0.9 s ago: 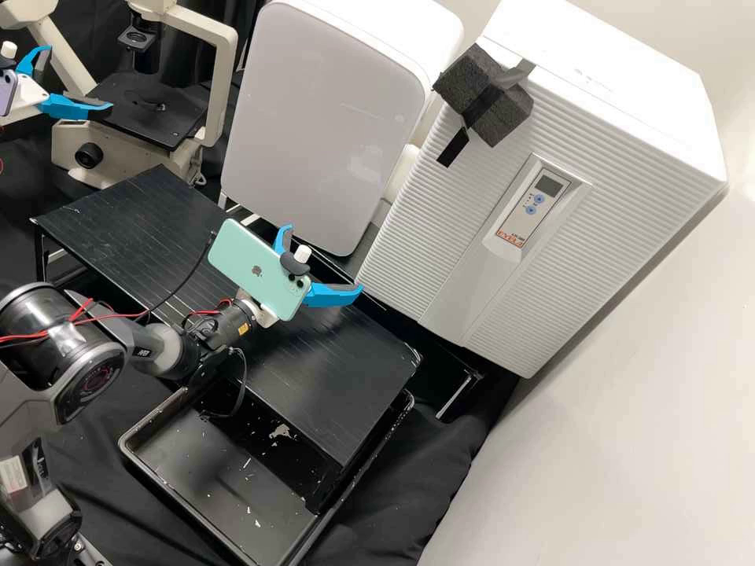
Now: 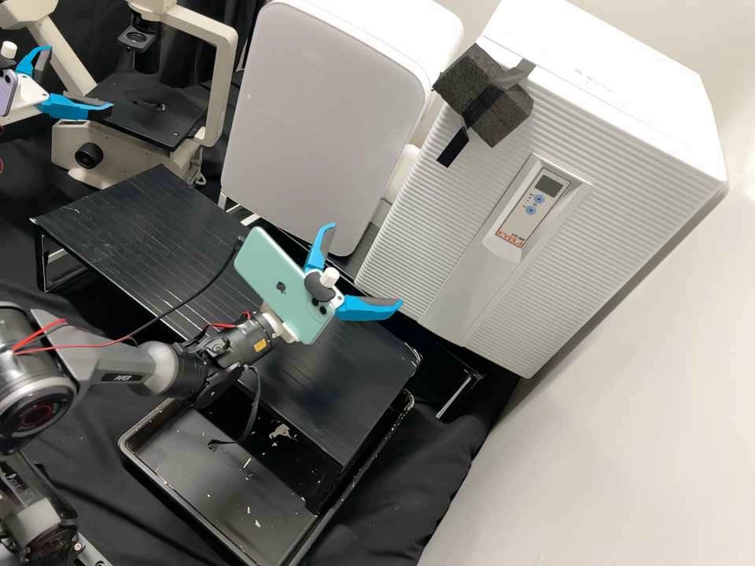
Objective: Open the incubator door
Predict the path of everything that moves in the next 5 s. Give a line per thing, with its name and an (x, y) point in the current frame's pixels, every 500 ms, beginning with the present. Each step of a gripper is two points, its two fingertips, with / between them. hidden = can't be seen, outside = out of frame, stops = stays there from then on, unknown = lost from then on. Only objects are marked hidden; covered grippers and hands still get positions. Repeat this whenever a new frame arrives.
right gripper: (334, 224)/(402, 302) (369, 169)/(444, 252) (390, 157)/(445, 248) (388, 146)/(445, 225) (408, 162)/(459, 239) (407, 159)/(455, 230) (409, 161)/(449, 218) (410, 163)/(443, 206) (412, 164)/(437, 195) (412, 165)/(434, 192) (410, 173)/(432, 197)

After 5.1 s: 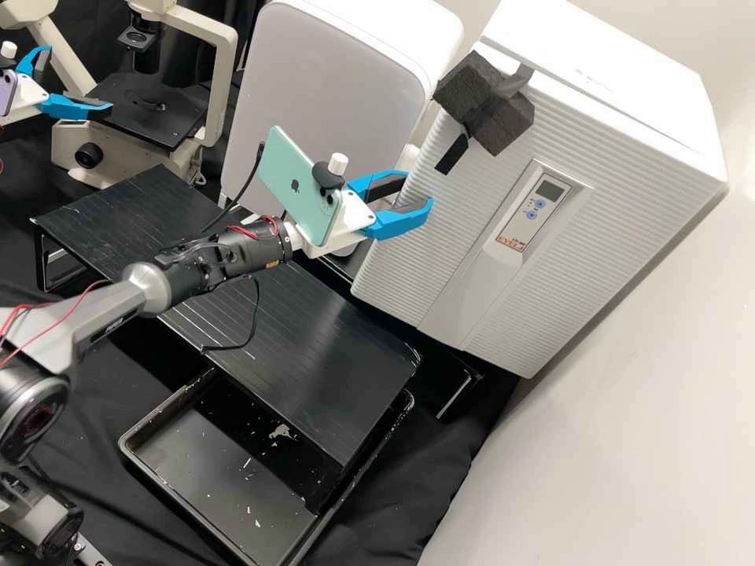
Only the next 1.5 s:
white ribbed incubator door: (524, 221) (525, 233) (537, 262) (569, 315)
right gripper: (409, 174)/(432, 198) (407, 198)/(426, 224) (414, 234)/(428, 266) (432, 236)/(439, 274)

